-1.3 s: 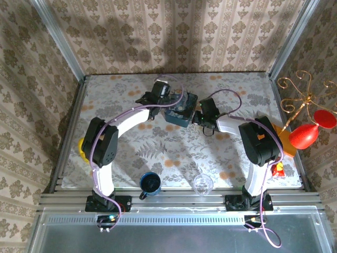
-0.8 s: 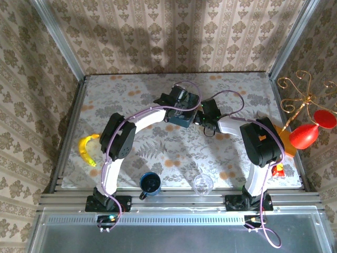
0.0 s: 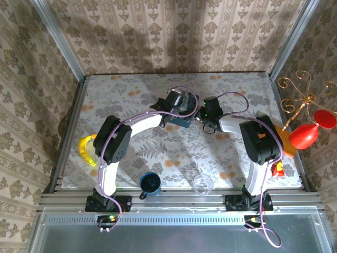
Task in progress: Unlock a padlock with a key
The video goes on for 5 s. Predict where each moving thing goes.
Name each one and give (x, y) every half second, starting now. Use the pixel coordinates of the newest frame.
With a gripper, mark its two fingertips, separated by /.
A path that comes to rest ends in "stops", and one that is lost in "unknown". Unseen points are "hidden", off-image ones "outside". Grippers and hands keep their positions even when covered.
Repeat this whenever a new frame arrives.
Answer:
blue Starry Night tin box: (182, 110) (177, 111) (171, 111) (169, 112) (169, 112) (169, 112) (169, 112) (169, 112) (171, 113) (173, 115) (174, 116)
small black padlock with key: (197, 117) (201, 121) (204, 126) (205, 129) (200, 128) (202, 127) (206, 127) stops
robot's left gripper: (164, 101)/(175, 105) (162, 102)/(174, 105) (147, 102)/(162, 105) (130, 100)/(148, 100) (123, 110)/(141, 106) (124, 113)/(141, 107) (128, 112)/(144, 105) (135, 113)/(149, 105) (149, 119)/(161, 111) (153, 117)/(161, 112) (158, 111)/(164, 107)
robot's right gripper: (199, 114)/(199, 114) (202, 112)/(202, 112) (207, 116)/(207, 116) (207, 126)/(207, 126) (201, 125)/(201, 125) (204, 126)/(204, 126) (206, 126)/(213, 127) (207, 110)/(216, 112) (180, 93)/(188, 94) (179, 98)/(184, 98) (188, 109)/(192, 110)

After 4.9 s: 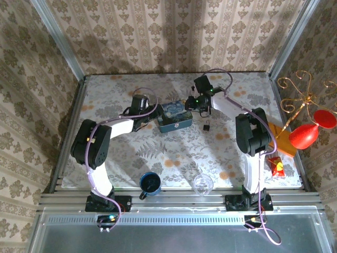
robot's left gripper: (157, 111)/(163, 107) (159, 113)/(167, 108) (129, 100)/(144, 93) (90, 124)/(109, 116) (88, 126)/(107, 120) (99, 122)/(117, 120) (105, 115)/(123, 117) stops
robot's right gripper: (187, 108)/(192, 108) (190, 112)/(195, 113) (208, 110)/(215, 111) (230, 122)/(250, 127) (238, 123)/(258, 130) (237, 127)/(257, 132) (234, 122)/(254, 126) (228, 119)/(248, 121) (230, 121)/(249, 122) (228, 114)/(246, 115) (224, 117)/(241, 116)

